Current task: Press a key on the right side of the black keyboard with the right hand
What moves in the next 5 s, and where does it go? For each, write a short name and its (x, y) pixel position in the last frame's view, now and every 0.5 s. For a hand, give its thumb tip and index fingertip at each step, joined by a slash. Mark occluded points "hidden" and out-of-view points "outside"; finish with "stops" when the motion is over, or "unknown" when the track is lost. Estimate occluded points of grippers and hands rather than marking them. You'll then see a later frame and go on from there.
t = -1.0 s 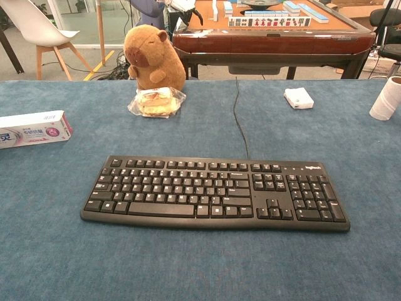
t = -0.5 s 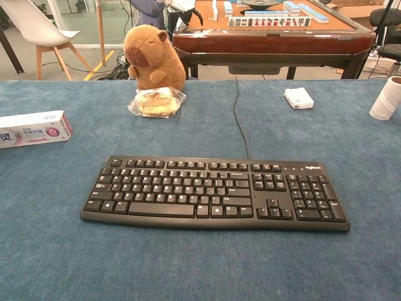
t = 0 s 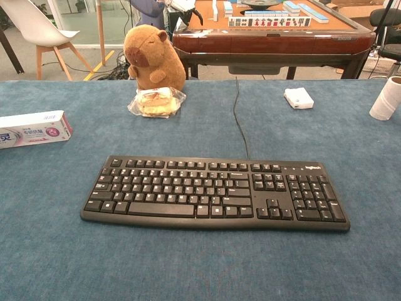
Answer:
white and black robot hand: outside (399, 202)/(374, 149) (392, 231)/(339, 179) (377, 238)/(329, 190) (365, 245)/(318, 198) (370, 251)/(324, 206) (356, 255)/(313, 211) (353, 257)/(310, 214) (353, 260)/(310, 216) (354, 237)/(311, 192) (398, 197)/(355, 149)

